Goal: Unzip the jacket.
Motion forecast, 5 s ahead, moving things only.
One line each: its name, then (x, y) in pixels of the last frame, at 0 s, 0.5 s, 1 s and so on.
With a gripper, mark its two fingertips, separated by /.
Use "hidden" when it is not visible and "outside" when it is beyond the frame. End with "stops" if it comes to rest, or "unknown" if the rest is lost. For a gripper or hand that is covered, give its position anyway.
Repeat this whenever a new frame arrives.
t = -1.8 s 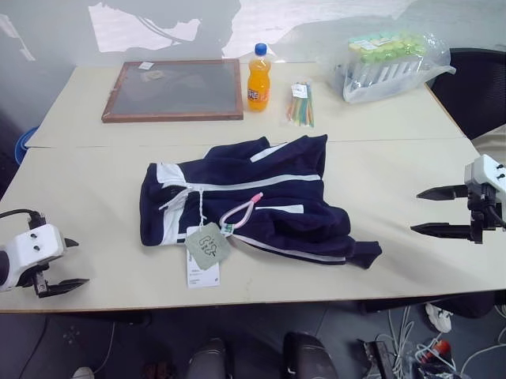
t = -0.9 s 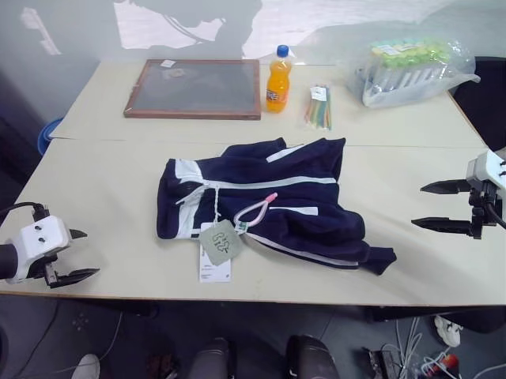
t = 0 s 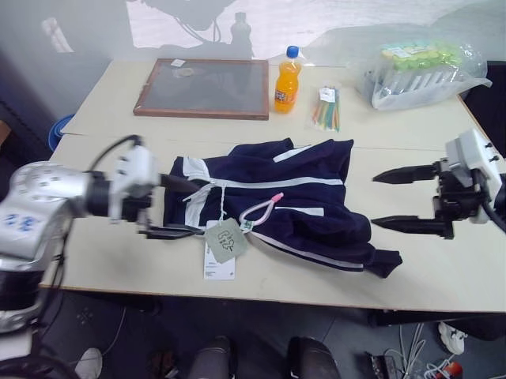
navy jacket with white zipper: (275, 202) (277, 202) (276, 202) (275, 202) (276, 202) (277, 202) (274, 202) (273, 202) (275, 209) (279, 216) (280, 215)
pink looped plastic tool: (259, 212) (261, 212) (182, 177) (104, 143) (91, 169) (104, 196) stops
grey and white paper tags on string: (223, 248) (225, 247) (224, 247) (223, 248) (224, 247) (225, 247) (222, 248) (220, 250) (221, 261) (225, 272) (226, 272)
left gripper: (201, 188)/(205, 232) (260, 203)/(254, 238) (193, 177)/(191, 199) (125, 152)/(128, 160) (105, 180)/(110, 183) (94, 196)/(114, 213) (150, 198)/(163, 234) (195, 208)/(198, 248) (187, 234)/(190, 252) (181, 254)/(183, 266) (189, 248)/(188, 279)
right gripper: (372, 179)/(370, 221) (357, 189)/(351, 234) (343, 183)/(338, 229) (328, 178)/(325, 225) (313, 179)/(310, 224) (319, 181)/(315, 226) (342, 204)/(344, 249) (351, 228)/(356, 262) (365, 252)/(367, 265) (373, 263)/(375, 277) (364, 249)/(369, 281)

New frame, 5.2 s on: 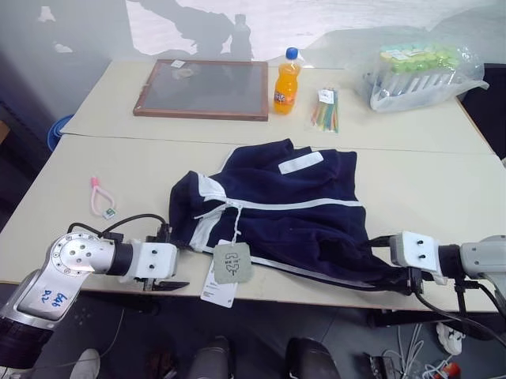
grey and white paper tags on string: (227, 272) (229, 270) (230, 274) (232, 285) (232, 287) (232, 286) (233, 286) (231, 287) (230, 288) (244, 287) (257, 285)
left gripper: (191, 246)/(190, 283) (201, 217)/(199, 227) (196, 231)/(196, 238) (191, 247)/(191, 257) (191, 249)/(191, 276) (180, 235)/(178, 280) (199, 238)/(195, 283) (218, 244)/(202, 279) (233, 248)/(208, 276) (237, 257)/(223, 274) (241, 266)/(238, 272)
right gripper: (360, 244)/(367, 283) (354, 239)/(362, 277) (369, 251)/(371, 262) (368, 261)/(371, 272) (363, 257)/(372, 288) (349, 220)/(353, 261) (293, 259)/(292, 291) (318, 245)/(316, 282) (337, 235)/(334, 275) (338, 230)/(335, 270) (338, 226)/(335, 265)

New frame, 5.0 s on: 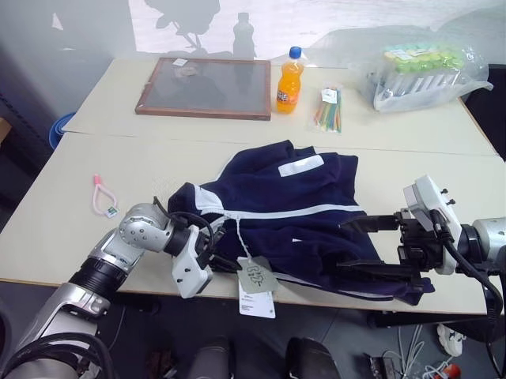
pink looped plastic tool: (104, 197) (104, 197) (104, 197) (103, 197) (102, 197) (97, 199) (94, 200) (95, 199) stops
grey and white paper tags on string: (257, 285) (261, 253) (264, 214) (271, 209) (277, 204) (273, 202) (273, 200) (275, 197) (292, 193) (361, 173) (445, 168)
left gripper: (241, 266)/(238, 272) (242, 237)/(240, 242) (239, 205)/(237, 211) (247, 198)/(247, 221) (255, 190)/(258, 231) (212, 196)/(213, 229) (216, 194)/(215, 226) (220, 200)/(218, 233) stops
right gripper: (338, 226)/(335, 265) (342, 227)/(338, 265) (345, 227)/(342, 265) (343, 214)/(334, 253) (341, 200)/(326, 241) (278, 194)/(272, 233) (262, 203)/(263, 216) (266, 203)/(268, 208) (292, 195)/(293, 199) (363, 177)/(365, 182) (451, 172)/(452, 177)

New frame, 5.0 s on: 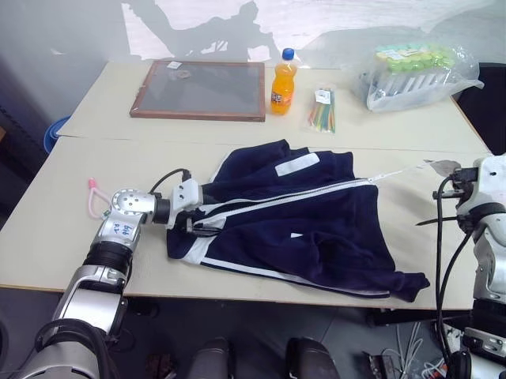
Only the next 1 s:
grey and white paper tags on string: (445, 168) (439, 156) (453, 150)
right gripper: (451, 172)/(452, 177) (445, 159)/(447, 164) (459, 156)/(460, 161)

